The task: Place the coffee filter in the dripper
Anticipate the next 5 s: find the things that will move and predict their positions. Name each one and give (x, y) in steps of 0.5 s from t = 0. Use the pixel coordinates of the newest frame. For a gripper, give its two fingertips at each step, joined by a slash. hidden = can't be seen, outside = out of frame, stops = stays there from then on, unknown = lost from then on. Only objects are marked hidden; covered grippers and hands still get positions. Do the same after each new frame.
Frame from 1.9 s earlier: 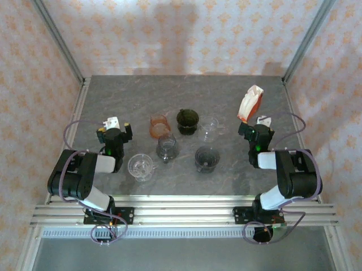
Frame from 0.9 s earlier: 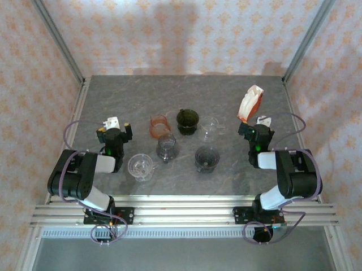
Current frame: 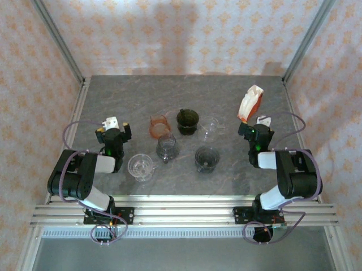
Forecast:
grey glass carafe: (167, 148) (167, 148) (167, 148) (167, 148) (167, 148) (167, 148) (168, 148) (172, 153) (178, 161) (182, 168) (182, 168)
robot's left gripper: (103, 128)/(123, 124) (99, 124)/(119, 119) (79, 120)/(95, 105) (90, 121)/(98, 104) (119, 118)/(130, 105) (129, 134)/(141, 123) stops
robot's right gripper: (246, 123)/(265, 129) (251, 120)/(270, 127) (266, 111)/(280, 127) (245, 118)/(260, 131) (194, 126)/(207, 127) (170, 137)/(180, 136) (174, 140)/(178, 140) (182, 144)/(182, 144) (191, 155)/(191, 155) (187, 158)/(191, 157) (195, 150)/(209, 148)

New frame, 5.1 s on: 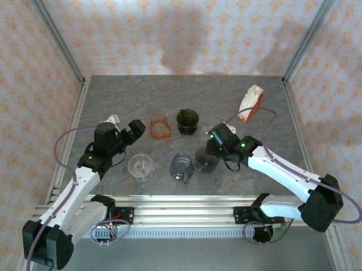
smoky grey dripper: (207, 159) (207, 159) (209, 158) (207, 152) (200, 141) (182, 152) stops
robot's right gripper: (210, 148)/(223, 150) (214, 155)/(222, 159) (216, 158)/(218, 159) (225, 155)/(226, 156) (214, 137)/(215, 137) (192, 149)/(192, 149) (192, 151)/(193, 151) (192, 152)/(193, 152) (191, 152)/(193, 152) (187, 152)/(199, 152) (205, 133)/(221, 136)

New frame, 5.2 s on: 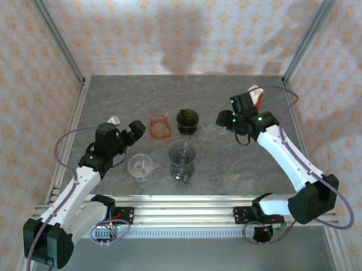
orange and white filter package: (250, 104) (250, 104) (250, 104) (250, 104) (250, 104) (247, 105) (238, 106) (234, 106) stops
robot's right gripper: (221, 120)/(232, 125) (250, 103)/(256, 107) (253, 102)/(258, 105) (251, 106)/(256, 108) (252, 109)/(255, 110) (252, 110)/(253, 110) (242, 110)/(242, 110) (238, 110)/(243, 110) (240, 105)/(248, 106) (227, 101)/(233, 102) (230, 102)/(234, 103)

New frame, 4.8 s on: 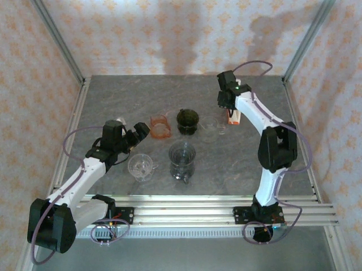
white paper coffee filter: hidden hidden hidden hidden hidden hidden hidden (232, 100) (230, 102) (216, 118) (191, 147)
robot's right gripper: (226, 102)/(231, 103) (230, 103)/(234, 103) (230, 103)/(234, 104) (230, 102)/(234, 103) (229, 105)/(232, 105) (232, 103)/(232, 103) (233, 100)/(233, 100) (237, 92)/(237, 92) (237, 92)/(237, 92) (213, 123)/(213, 123) (196, 146)/(196, 146)

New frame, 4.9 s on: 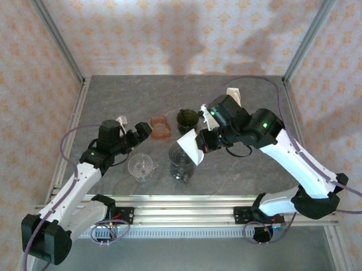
white paper coffee filter: (192, 146) (189, 152) (187, 155) (183, 154) (180, 153) (180, 153) (179, 152) (179, 152) (181, 152) stops
robot's left gripper: (138, 139)/(150, 128) (139, 139)/(151, 129) (141, 139)/(153, 129) (142, 138)/(153, 128) (142, 137)/(152, 128) (147, 139)/(160, 133) (146, 142)/(161, 137) (147, 142)/(162, 137) (152, 143)/(166, 139) (157, 146)/(171, 144) (160, 154)/(172, 152)
robot's right gripper: (198, 143)/(198, 143) (192, 147)/(192, 147) (185, 146)/(185, 146) (176, 146)/(178, 146) (170, 146)/(180, 145) (182, 139)/(192, 136) (180, 141)/(186, 138) (184, 144)/(184, 144) (190, 143)/(190, 143) stops

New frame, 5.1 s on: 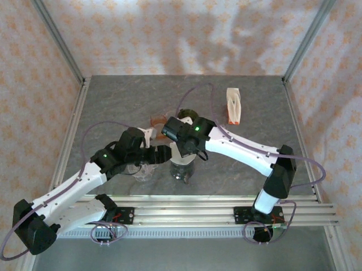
robot's right gripper: (191, 145)/(191, 145) (191, 146)/(191, 146) (186, 144)/(199, 141) (186, 155)/(200, 151) (185, 154)/(199, 151) (186, 157)/(200, 154) (186, 158)/(200, 154) (186, 158)/(200, 155) (186, 158)/(200, 155) (186, 158)/(200, 154) (186, 155)/(200, 151)

